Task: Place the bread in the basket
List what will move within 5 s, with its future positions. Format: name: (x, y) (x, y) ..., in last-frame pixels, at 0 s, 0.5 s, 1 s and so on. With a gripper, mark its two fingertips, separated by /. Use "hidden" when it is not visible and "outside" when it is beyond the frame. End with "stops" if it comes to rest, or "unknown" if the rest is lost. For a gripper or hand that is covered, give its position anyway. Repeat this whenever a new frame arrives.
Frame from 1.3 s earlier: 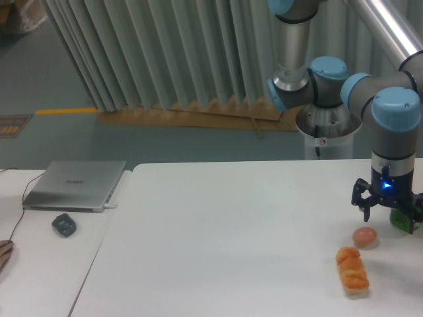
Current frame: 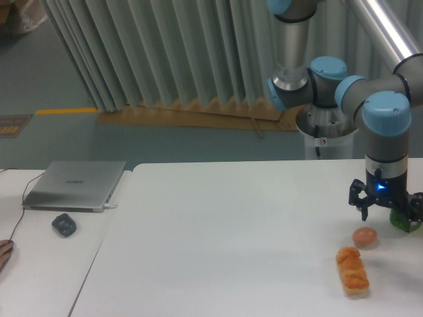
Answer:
orange-brown bread loaf: (352, 270) (352, 270) (352, 270) (352, 270) (352, 270) (352, 270) (352, 270) (352, 270) (350, 270) (377, 250) (404, 229)
gripper: (406, 230)/(364, 219) (408, 229)/(367, 219) (409, 229)/(367, 219) (409, 235)/(367, 237) (385, 258)/(344, 265) (353, 269)/(315, 271) (370, 265)/(331, 267) (369, 271)/(331, 272) (352, 267)/(345, 267) (366, 247)/(361, 246) (414, 226)/(409, 225)

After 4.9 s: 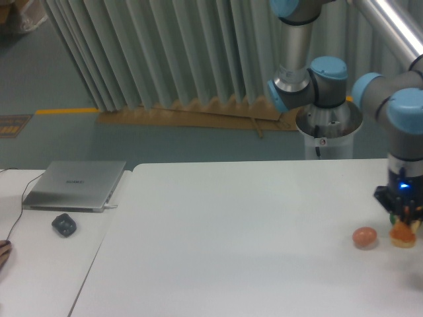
gripper: (407, 227)/(402, 226) outside outside outside outside outside outside outside outside outside outside

